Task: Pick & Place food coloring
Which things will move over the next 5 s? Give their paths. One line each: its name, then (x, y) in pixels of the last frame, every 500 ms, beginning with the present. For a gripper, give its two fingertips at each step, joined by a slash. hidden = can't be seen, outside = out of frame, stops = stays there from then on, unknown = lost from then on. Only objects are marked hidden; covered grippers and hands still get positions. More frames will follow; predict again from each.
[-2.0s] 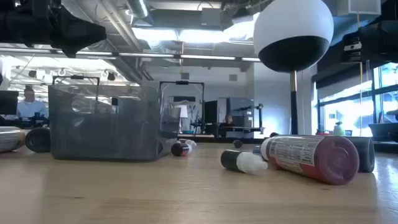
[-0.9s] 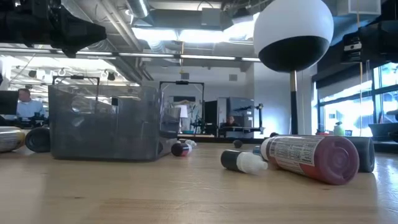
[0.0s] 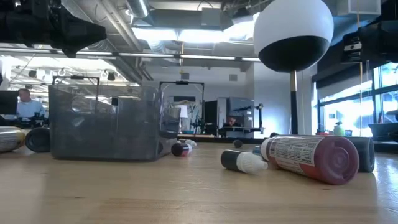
robot's left gripper: (106, 35)/(105, 31) (106, 35)/(105, 30) (106, 35)/(105, 31) (106, 35)/(105, 30) (106, 35)/(105, 30) (106, 34)/(105, 29) (106, 35)/(105, 29) (106, 38)/(104, 27) (105, 41)/(109, 33) (99, 74)/(109, 70) (102, 116)/(111, 116)
robot's right gripper: (380, 26)/(359, 32) (380, 26)/(359, 32) (380, 26)/(359, 32) (380, 26)/(359, 32) (380, 24)/(359, 34) (380, 24)/(359, 34) (380, 24)/(359, 34) (380, 25)/(359, 33) (380, 20)/(359, 28) (379, 13)/(359, 18) (380, 6)/(360, 12)

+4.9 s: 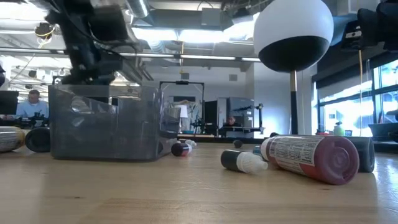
translucent gray plastic bin: (114, 123) (114, 123) (106, 103) (110, 111) (114, 119) (116, 122) stops
blue food coloring bottle: hidden hidden hidden hidden hidden (124, 80) (139, 65) (143, 60) (133, 70) (141, 90) (146, 106)
robot's left gripper: (97, 111)/(106, 110) (101, 134)/(109, 135) (101, 143)/(109, 144) (102, 143)/(107, 144) (103, 140)/(107, 141) (129, 102)/(132, 101) (169, 41)/(169, 36) (148, 45)/(142, 39) (152, 50)/(146, 44) (158, 74)/(153, 70) (161, 90)/(157, 87)
robot's right gripper: (380, 6)/(360, 12) (380, 6)/(360, 13) (380, 7)/(360, 13) (380, 7)/(360, 13) (379, 7)/(360, 13) (379, 7)/(360, 13) (363, 16)/(347, 21) (363, 22)/(347, 26) stops

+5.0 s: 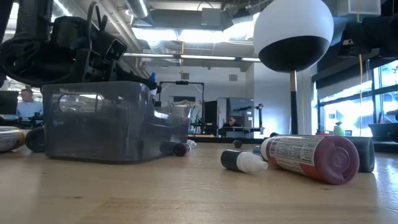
translucent gray plastic bin: (116, 122) (112, 113) (113, 116) (113, 120) stops
blue food coloring bottle: (146, 106) (150, 111) (152, 112) (153, 113) (151, 115) stops
robot's left gripper: (161, 90)/(157, 87) (164, 95)/(160, 93) (165, 97)/(163, 95) (166, 95)/(164, 94) (166, 95)/(164, 93) (162, 96)/(159, 93) (158, 95)/(156, 91) (148, 82)/(147, 77) (147, 63)/(143, 55) (106, 62)/(114, 55) (78, 88)/(91, 84)
robot's right gripper: (363, 22)/(347, 27) (363, 22)/(347, 27) (363, 22)/(347, 27) (363, 22)/(347, 27) (363, 22)/(347, 27) (363, 22)/(347, 27) (363, 22)/(347, 27) (363, 22)/(347, 27) (363, 22)/(347, 27) (363, 23)/(347, 29) (353, 29)/(339, 36)

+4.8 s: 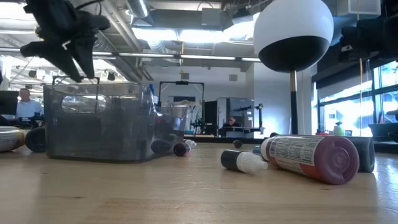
translucent gray plastic bin: (114, 123) (114, 123) (114, 123) (114, 123) (114, 123) (117, 123) (119, 121) (115, 116) (111, 111) (116, 115) (123, 122)
blue food coloring bottle: (150, 116) (150, 116) (150, 116) (150, 116) (150, 116) (151, 116) (148, 116) (136, 114) (125, 112) (123, 114) (129, 116)
purple food coloring bottle: (40, 140) (40, 140) (40, 140) (41, 140) (41, 140) (38, 140) (32, 139) (28, 139) (24, 139) (25, 136) (53, 101)
small red dropper bottle: (182, 149) (182, 149) (182, 149) (182, 149) (182, 149) (183, 149) (183, 149) (183, 149) (183, 149) (215, 149) (246, 149)
robot's left gripper: (80, 82)/(91, 79) (67, 103)/(82, 99) (47, 121)/(65, 120) (37, 130)/(56, 130) (36, 138)/(56, 139) (56, 142)/(74, 141) (52, 142)/(69, 142) (41, 145)/(57, 145) (43, 145)/(56, 146) (54, 141)/(65, 141) (72, 111)/(81, 111)

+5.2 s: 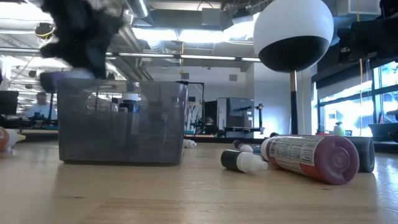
purple food coloring bottle: (70, 80) (127, 50) (134, 60) (117, 69) (115, 76) (121, 94) (126, 114) stops
robot's left gripper: (99, 82)/(106, 79) (144, 34)/(149, 29) (159, 39)/(160, 33) (130, 45)/(129, 39) (135, 52)/(133, 47) (138, 69)/(138, 66) (144, 85)/(144, 83) (143, 85)/(144, 83) (143, 85)/(143, 83) (136, 63)/(136, 59) (107, 18)/(107, 11)

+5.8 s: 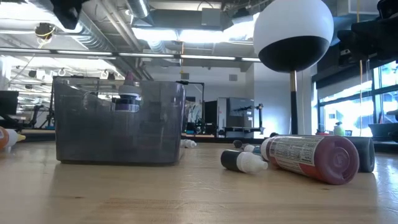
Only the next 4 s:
robot's left gripper: outside (82, 70)/(86, 61) (58, 108)/(64, 102) (71, 108)/(75, 104) (71, 108)/(77, 104) (59, 114)/(68, 109) (33, 121)/(46, 120) outside/(15, 141) outside/(5, 143)
robot's right gripper: (351, 28)/(337, 34) (351, 28)/(337, 34) (351, 28)/(337, 35) (351, 29)/(337, 35) (331, 37)/(323, 42) stops

